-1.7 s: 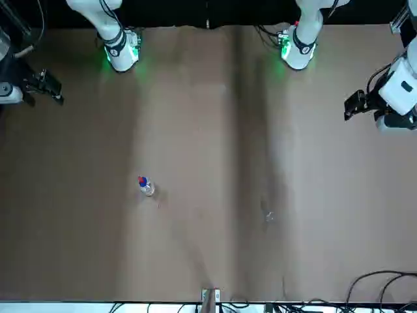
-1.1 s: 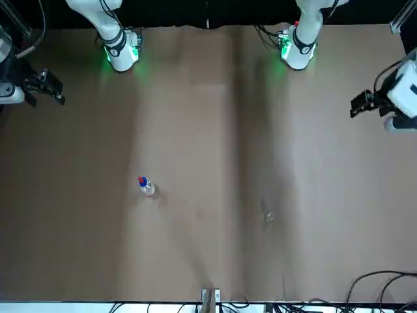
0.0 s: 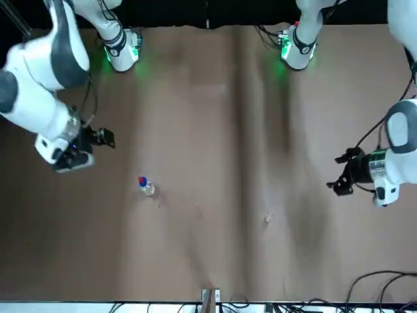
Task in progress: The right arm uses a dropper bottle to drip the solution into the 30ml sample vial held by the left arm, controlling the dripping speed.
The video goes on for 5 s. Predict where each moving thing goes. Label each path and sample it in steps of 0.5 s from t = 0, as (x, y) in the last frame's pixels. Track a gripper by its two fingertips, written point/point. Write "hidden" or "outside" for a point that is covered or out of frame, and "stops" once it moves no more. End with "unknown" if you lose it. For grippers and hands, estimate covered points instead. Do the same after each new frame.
left gripper: (114, 147)/(113, 140) (138, 168)/(140, 162) (143, 179)/(146, 174) (142, 180)/(145, 175) (141, 181)/(144, 176) stops
right gripper: (335, 160)/(327, 185) (312, 180)/(311, 208) (296, 190)/(296, 217) (286, 194)/(286, 221) (276, 199)/(277, 224) (269, 202)/(271, 227) (269, 204)/(271, 227) (274, 206)/(277, 231) (279, 206)/(282, 233) (282, 206)/(285, 233) (277, 204)/(281, 230)

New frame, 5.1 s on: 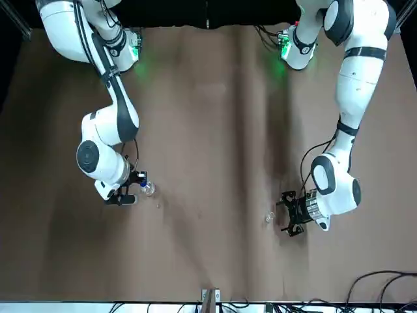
dropper with red bulb: (146, 184) (145, 183) (144, 180) (142, 177) (140, 175) (139, 174) (137, 173) (137, 174) (138, 174) (141, 174) (147, 170)
clear glass sample vial: (269, 217) (269, 217) (269, 217) (269, 217) (269, 216) (269, 214) (268, 212) (268, 212) (267, 211) (259, 208) (238, 196)
left gripper: (142, 182)/(145, 179) (142, 181)/(144, 178) (140, 178)/(142, 175) (138, 175)/(140, 171) (136, 174)/(139, 170) (134, 172)/(137, 168) (133, 172)/(136, 168) (133, 172)/(136, 168) (134, 173)/(137, 169) (137, 172)/(139, 168) (142, 169)/(143, 165)
right gripper: (276, 203)/(281, 230) (274, 203)/(279, 230) (271, 201)/(275, 227) (270, 199)/(273, 225) (267, 199)/(269, 222) (265, 203)/(267, 219) (263, 207)/(266, 217) (263, 207)/(265, 216) (262, 207)/(263, 216) (253, 204)/(254, 213) (235, 192)/(234, 202)

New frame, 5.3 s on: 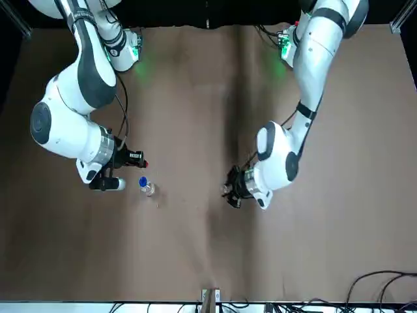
dropper with red bulb: (150, 168) (156, 165) (160, 162) (162, 157) (166, 152) (170, 149) (172, 154) (176, 157) (177, 158) stops
clear glass sample vial: (225, 190) (206, 178) (194, 171) (191, 169) stops
left gripper: (145, 167)/(146, 162) (151, 163)/(152, 159) (155, 160)/(156, 155) (156, 155)/(157, 150) (160, 151)/(161, 145) (164, 148)/(165, 142) (166, 153)/(167, 147) (169, 156)/(170, 151) (171, 157)/(172, 152) stops
right gripper: (224, 185)/(223, 196) (206, 173)/(203, 184) (193, 167)/(192, 179) (190, 164)/(189, 177) stops

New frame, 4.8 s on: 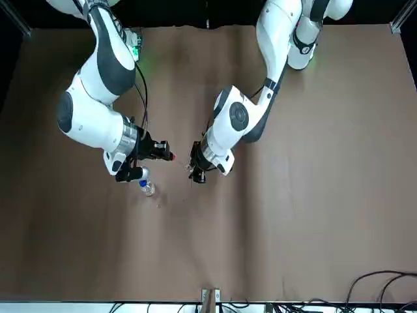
dropper with red bulb: (178, 160) (179, 160) (179, 160) (174, 162) (168, 163) (155, 168) (147, 170) (142, 172) (137, 174) (138, 177) (138, 178)
clear glass sample vial: (190, 169) (190, 169) (190, 169) (191, 170) (192, 172) (198, 179) (220, 187) (244, 196) (269, 204) (276, 202) (274, 201)
left gripper: (171, 160)/(173, 155) (173, 159)/(174, 154) (173, 159)/(174, 154) (168, 160)/(169, 155) (162, 162)/(163, 157) (149, 167)/(150, 162) (142, 170)/(143, 165) (137, 171)/(139, 167) (133, 173)/(135, 169) (133, 176)/(136, 172) (133, 178)/(136, 174)
right gripper: (190, 164)/(189, 177) (190, 164)/(189, 177) (190, 164)/(189, 177) (191, 166)/(190, 179) (192, 168)/(192, 181) (198, 174)/(197, 188) (218, 183)/(217, 196) (242, 191)/(241, 203) (265, 200)/(264, 210) (272, 197)/(272, 208) (270, 196)/(269, 206)

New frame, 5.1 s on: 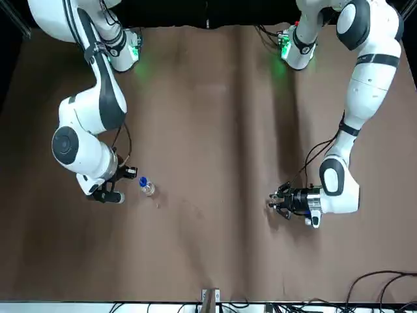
right gripper: (270, 196)/(269, 205) (268, 195)/(268, 206) (271, 190)/(270, 210) (278, 190)/(276, 214) (294, 180)/(286, 203) (312, 166)/(299, 184) (318, 149)/(316, 157) (327, 114)/(329, 125) (331, 104)/(334, 116) (332, 107)/(335, 120) (338, 107)/(339, 119)

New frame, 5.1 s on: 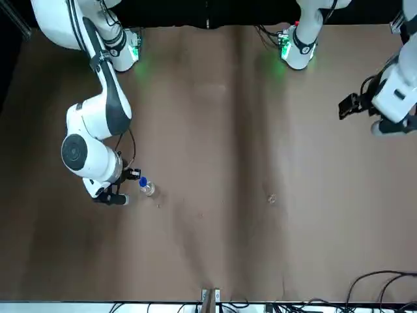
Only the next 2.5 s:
left gripper: (137, 179)/(140, 175) (139, 181)/(142, 177) (141, 183)/(143, 178) (143, 186)/(145, 179) (121, 181)/(123, 173) (91, 143)/(92, 135)

